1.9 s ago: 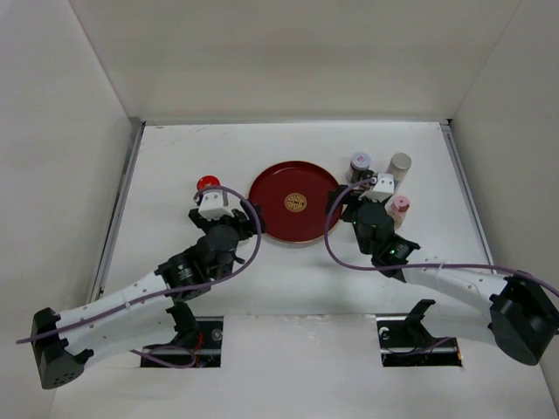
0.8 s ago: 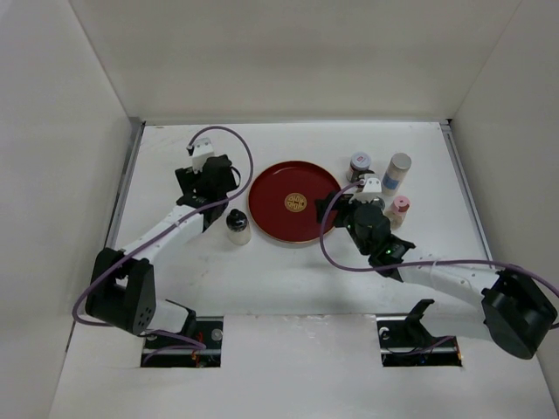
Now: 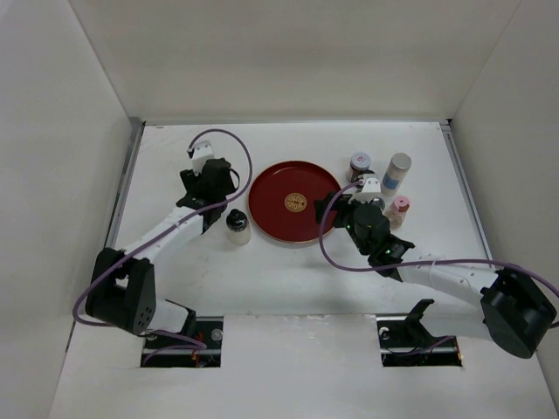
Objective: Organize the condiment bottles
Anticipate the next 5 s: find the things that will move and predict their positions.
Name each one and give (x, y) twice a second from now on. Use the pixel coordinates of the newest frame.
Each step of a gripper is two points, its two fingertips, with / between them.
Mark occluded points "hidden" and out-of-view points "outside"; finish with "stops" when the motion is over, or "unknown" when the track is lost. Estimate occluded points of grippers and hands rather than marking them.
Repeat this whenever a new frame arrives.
grey-topped salt grinder: (366, 216) (366, 216) hidden (366, 216) (363, 215) (357, 214) (354, 213) (354, 213) (354, 213) (357, 205) (323, 172)
robot's left gripper: (200, 188)/(221, 181) (251, 156)/(273, 153) (262, 171)/(286, 170) (242, 158)/(275, 151) (205, 201)/(231, 189) (202, 215)/(227, 202) (199, 211)/(224, 198) (207, 212)/(232, 201) stops
robot's right gripper: (315, 200)/(341, 200) (318, 197)/(344, 197) (323, 195)/(344, 196) (355, 184)/(383, 191) (360, 192)/(390, 198) (358, 198)/(379, 201) (321, 146)/(334, 146) (346, 180)/(378, 182) (342, 203)/(372, 203) (352, 196)/(374, 198) (319, 154)/(340, 154)

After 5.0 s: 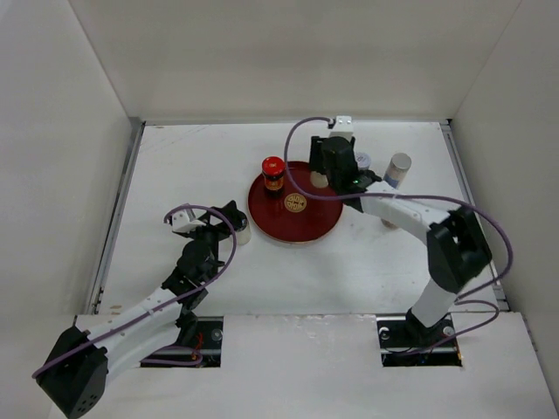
black-capped white shaker: (238, 227) (238, 227) (238, 227) hidden hidden (251, 204) (267, 201) hidden (267, 203) stops
grey-topped salt grinder: (321, 170) (303, 168) stops
robot's left gripper: (207, 212)/(233, 200) (210, 213)/(236, 202) (215, 208)/(241, 199) (216, 215)/(247, 209) (224, 216)/(246, 214) (223, 203)/(244, 202) (253, 186)/(272, 186) (259, 189)/(278, 190) (251, 193)/(281, 193) (232, 194)/(247, 192) (221, 211)/(234, 208)
robot's right gripper: (315, 154)/(336, 154) (295, 157)/(315, 156) (296, 141)/(325, 142) (324, 201)/(340, 200) (318, 207)/(342, 206) (320, 204)/(344, 203) (330, 204)/(345, 204) (330, 201)/(351, 202) (334, 201)/(355, 203) (348, 198)/(351, 198) (373, 160)/(399, 169)

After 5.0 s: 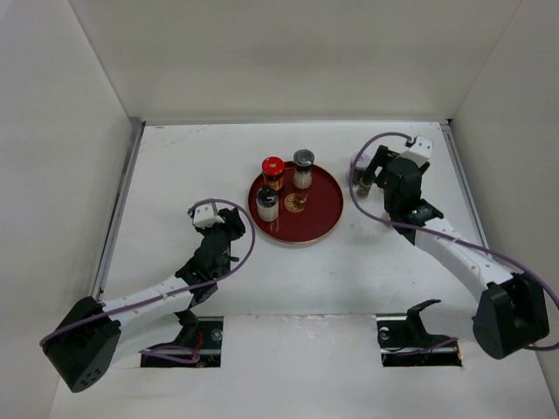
tall blue-labelled shaker: hidden (396, 174) (396, 174) (365, 156) (298, 194) (291, 190) stops
white-lidded dark jar: (358, 168) (358, 168) (358, 168) (358, 168) (358, 168) (358, 168) (358, 168) (358, 168) (358, 168) (359, 162) (331, 167)
robot's left gripper: (221, 211)/(234, 208) (219, 213)/(240, 206) (220, 214)/(242, 208) (215, 212)/(240, 204) (210, 213)/(236, 203) (210, 214)/(235, 203) (210, 214)/(236, 204) stops
robot's right gripper: (374, 160)/(400, 169) (388, 158)/(416, 167) (394, 162)/(413, 168) (352, 144)/(375, 147) (290, 191)/(309, 186) (283, 186)/(302, 182) (295, 172)/(321, 169) (354, 149)/(381, 151) (349, 161)/(374, 162) (352, 154)/(371, 155) (325, 157)/(346, 156)

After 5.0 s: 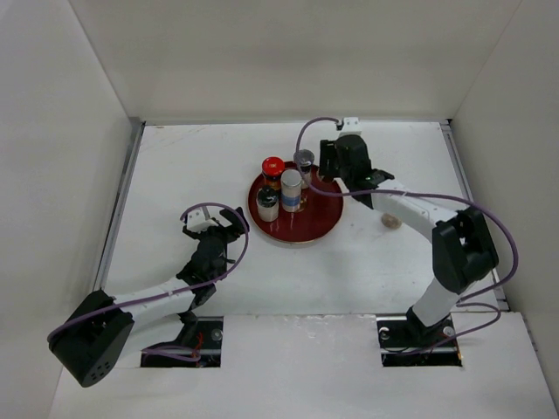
white-lidded dark jar: (329, 168) (327, 184) stops
small black-capped spice bottle: hidden (365, 183) (365, 183) (365, 183) (363, 182) (357, 174) hidden (293, 219) stops
robot's right gripper: (323, 160)/(343, 159) (319, 177)/(338, 175) (316, 168)/(344, 166) (358, 166)/(386, 171) (363, 175)/(377, 178) (360, 162)/(374, 165) (299, 208)/(313, 205) (281, 214)/(306, 207) (363, 178)/(390, 187) (390, 196)/(416, 208) (363, 192)/(379, 196)

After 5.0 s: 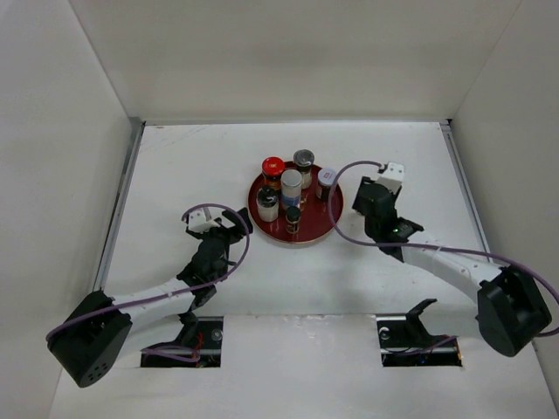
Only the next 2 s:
robot's left gripper: (219, 217)/(244, 207) (209, 215)/(235, 202) (207, 216)/(233, 203) (200, 205)/(229, 189) (198, 202)/(228, 186)
robot's right gripper: (362, 192)/(379, 196) (315, 204)/(331, 203) (318, 192)/(347, 193) (372, 198)/(398, 210) (367, 205)/(392, 218)

